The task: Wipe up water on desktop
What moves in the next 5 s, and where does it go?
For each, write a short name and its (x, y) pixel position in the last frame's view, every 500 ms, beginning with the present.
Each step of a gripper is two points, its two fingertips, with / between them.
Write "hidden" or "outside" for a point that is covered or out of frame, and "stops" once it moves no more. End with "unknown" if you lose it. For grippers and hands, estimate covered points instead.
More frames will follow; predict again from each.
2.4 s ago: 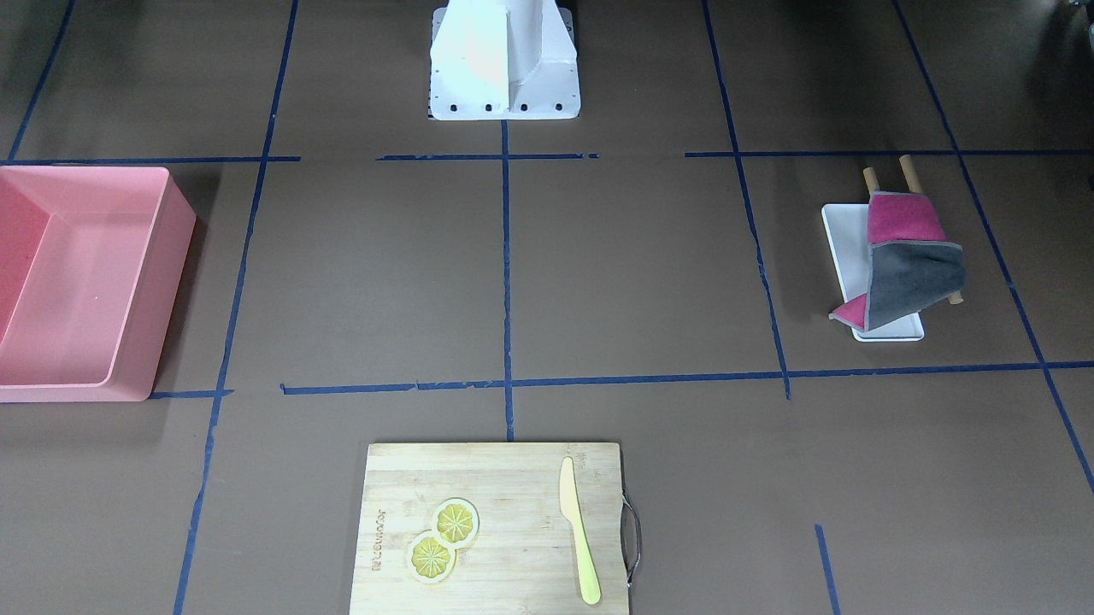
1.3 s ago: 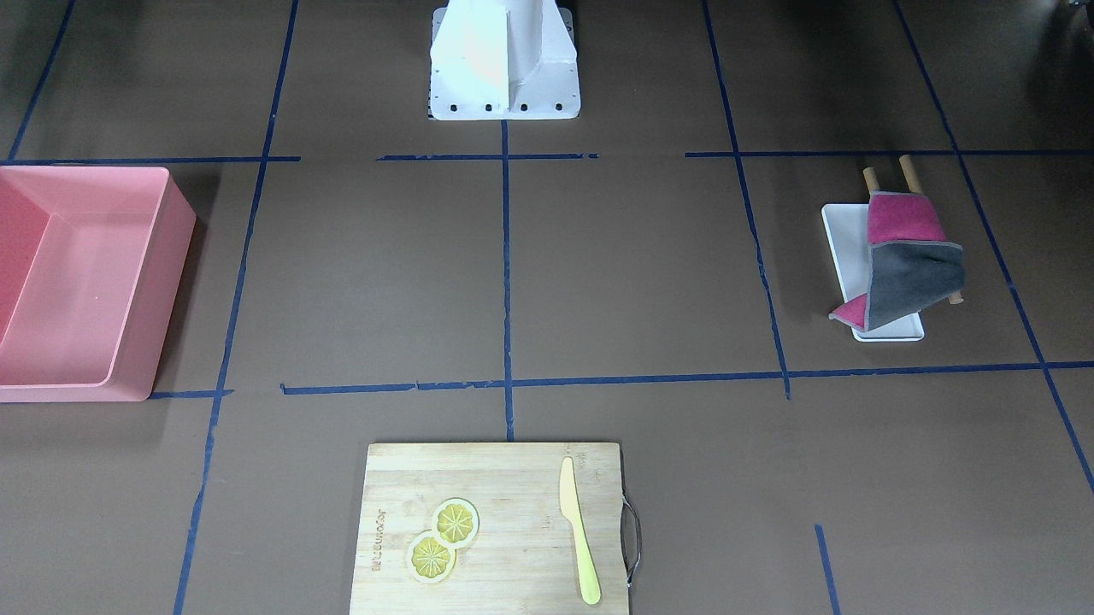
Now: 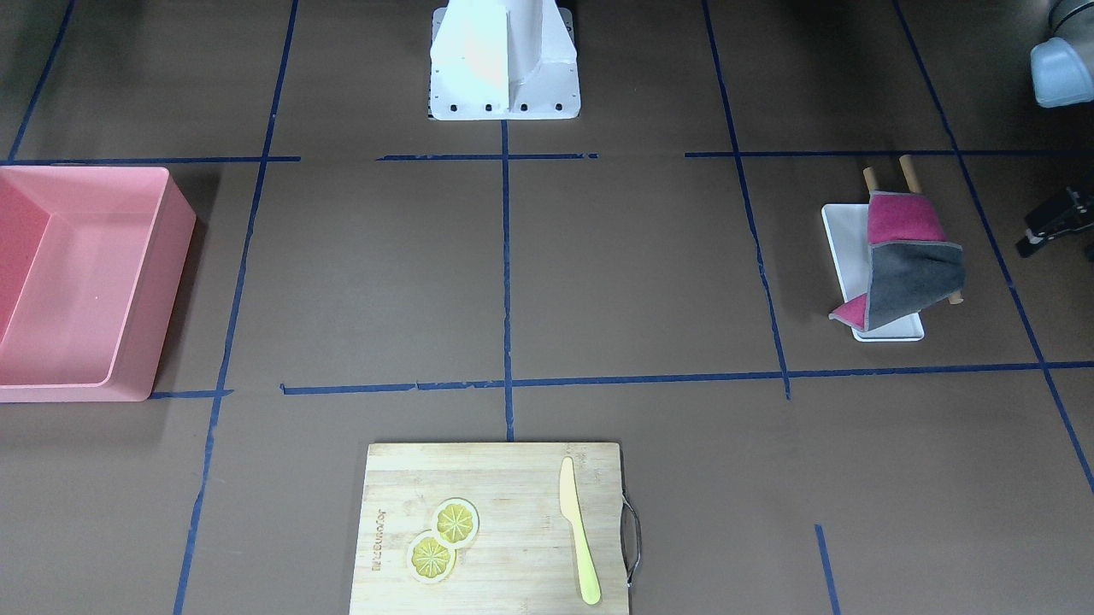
pink and grey cloth: (904, 261) (904, 261) (904, 261) (904, 261) (904, 261) (904, 259) (904, 255) (874, 260) (823, 261) (701, 236) (631, 214)
robot's left gripper: (1087, 257)/(1024, 252) (985, 250)/(929, 250) (973, 251)/(920, 253) (961, 254)/(922, 256) (946, 256)/(931, 257) (940, 254)/(938, 254) (939, 243)/(936, 243) (915, 244)/(913, 244) (847, 243)/(845, 244) (720, 219)/(719, 221) (643, 186)/(643, 189)
robot's right gripper: outside outside outside outside outside outside outside outside (1, 229)/outside (153, 245)/(91, 304) (321, 209)/(271, 270)

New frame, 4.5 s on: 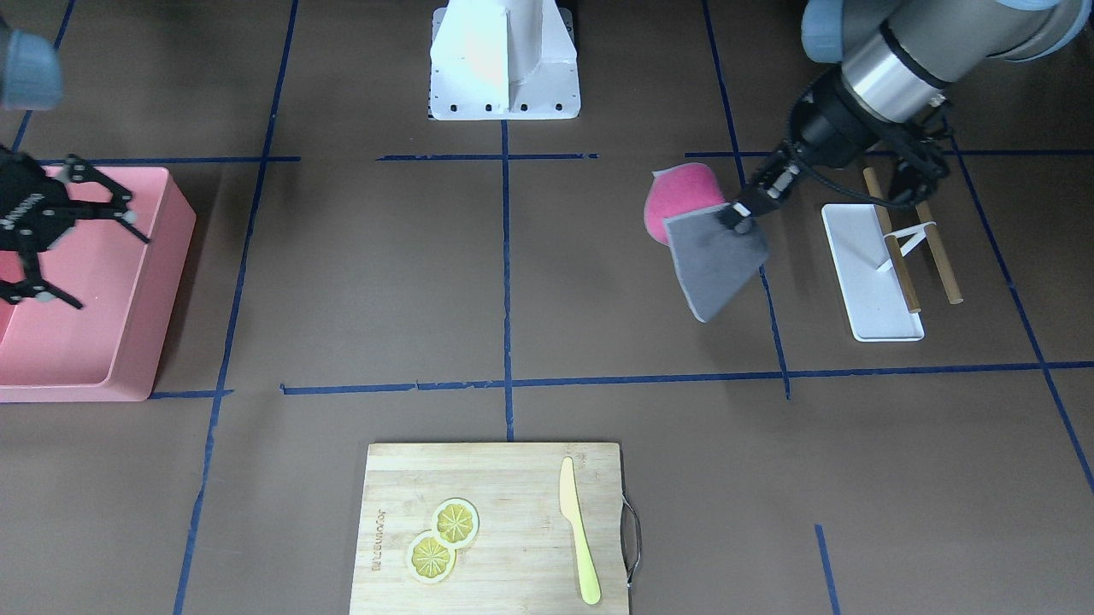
pink and grey cloth: (704, 237) (635, 215) (566, 192) (508, 174) (492, 170) (480, 168) (480, 169) (480, 170) (473, 177) (440, 196) (384, 220)
robot's left gripper: (727, 221)/(725, 223) (646, 188)/(646, 190) (579, 163)/(579, 166) (524, 153)/(523, 155) (496, 146)/(496, 148) (482, 146)/(482, 148) (481, 144)/(480, 146) (481, 141)/(480, 147) (508, 116)/(494, 151) (600, 152)/(567, 172) (706, 169)/(649, 181)
robot's right gripper: (143, 245)/(79, 304) (313, 212)/(263, 273) (425, 171)/(385, 229) (467, 152)/(430, 209) (481, 139)/(446, 195) (484, 138)/(451, 192) (477, 166)/(466, 184) (472, 174)/(470, 177) (470, 175)/(468, 178) (438, 196)/(435, 199) (373, 217)/(369, 219)

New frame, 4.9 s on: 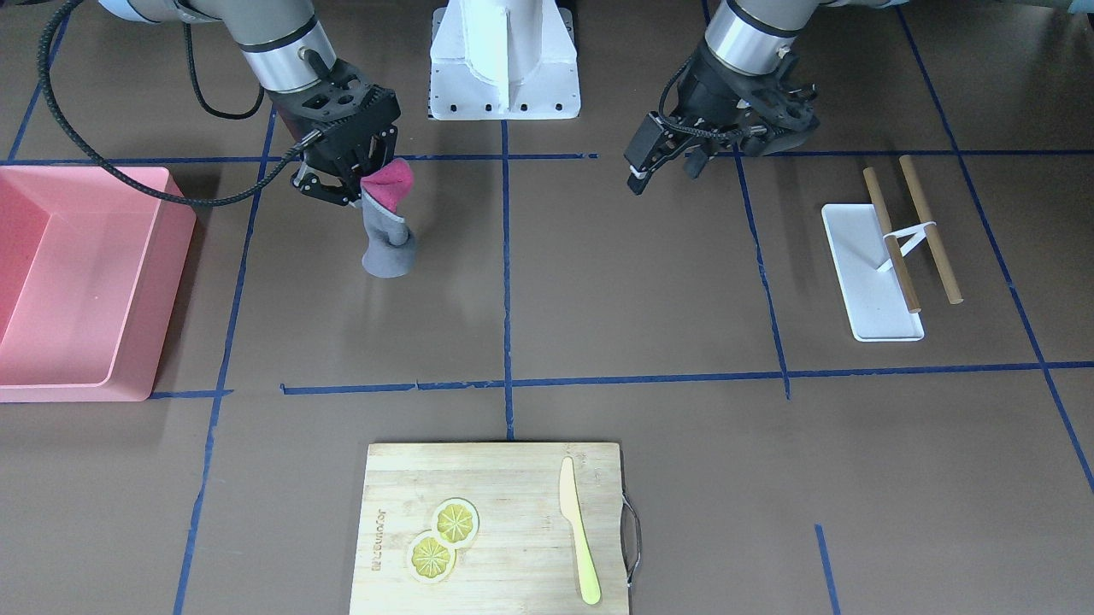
pink and grey cloth: (388, 219) (370, 226) (353, 234) (337, 243) (324, 255) (310, 266) (303, 273) (381, 270) (460, 267) (390, 273) (302, 281)
robot's left gripper: (684, 175)/(633, 189) (807, 158)/(738, 160) (976, 173)/(899, 164) outside/(1052, 179) outside/(1087, 191) stops
robot's right gripper: (382, 215)/(378, 217) (349, 218)/(345, 220) (338, 220)/(334, 221) (358, 235)/(354, 237) (378, 236)/(374, 237) (316, 251)/(312, 251) (286, 253)/(282, 253) (392, 258)/(388, 259) (485, 254)/(481, 255) (419, 259)/(416, 260) (287, 258)/(283, 259)

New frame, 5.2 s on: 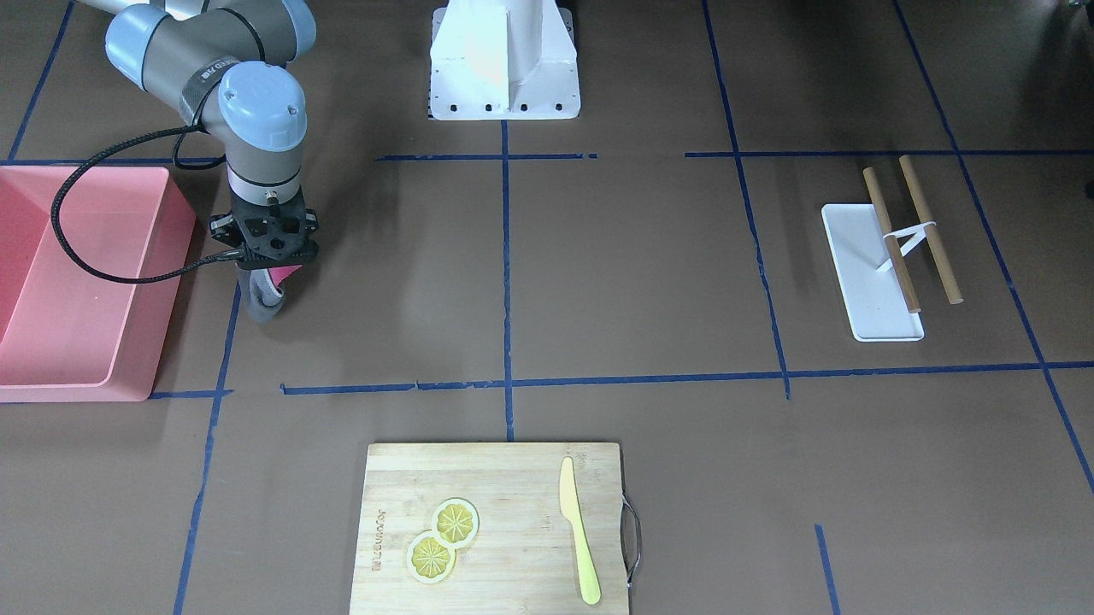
pink and grey cloth: (272, 284) (319, 283) (366, 282) (312, 268) (151, 239) (28, 218) (19, 225) (76, 264) (94, 277) stops
robot's right gripper: (273, 258)/(269, 258) (325, 263)/(321, 264) (396, 265)/(392, 266) (353, 263)/(349, 263) (176, 220)/(172, 221) (13, 197)/(8, 197) (4, 205)/outside (24, 198)/outside outside outside outside

